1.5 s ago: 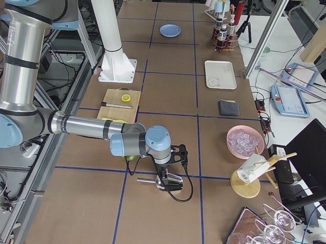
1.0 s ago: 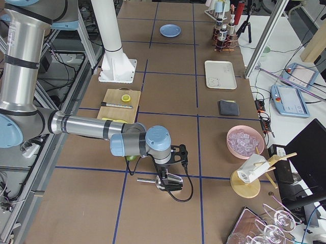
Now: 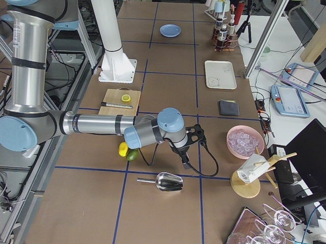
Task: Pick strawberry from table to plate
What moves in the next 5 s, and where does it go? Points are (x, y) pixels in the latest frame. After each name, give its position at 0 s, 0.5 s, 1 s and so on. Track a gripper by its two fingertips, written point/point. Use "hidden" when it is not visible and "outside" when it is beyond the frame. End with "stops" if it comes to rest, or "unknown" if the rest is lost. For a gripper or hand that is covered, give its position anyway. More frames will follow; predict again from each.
blue plate: (170, 30) (170, 30) (170, 30) (170, 30) (171, 32) (172, 34) (176, 41) (180, 56) (177, 61) (174, 67) (171, 72)
robot's left gripper: outside/(189, 2) (190, 7)/(185, 9) (181, 19)/(179, 21) (178, 25)/(176, 28) (175, 29)/(174, 31) (175, 31)/(175, 31) (183, 35)/(183, 35) (183, 54)/(183, 54) (177, 63)/(177, 63) stops

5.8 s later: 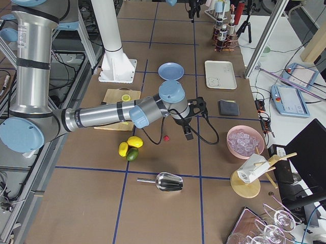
robot's left gripper: (198, 18)/(194, 23) outside/(190, 0) outside stops
robot's right gripper: (186, 120)/(191, 136) (183, 106)/(188, 121) (175, 116)/(179, 129) (170, 130)/(174, 142) (166, 133)/(169, 144) (166, 134)/(168, 138) (175, 103)/(176, 107) (178, 70)/(179, 73) (176, 65)/(176, 68) (174, 70)/(174, 73) (174, 68)/(174, 72)

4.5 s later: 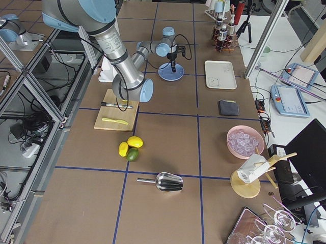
robot's right gripper: (174, 70)/(174, 73) (174, 68)/(174, 72) (183, 63)/(184, 72) (197, 85)/(201, 95) (198, 127)/(205, 140) (176, 157)/(179, 174) (174, 157)/(177, 174) (172, 158)/(175, 176) stops

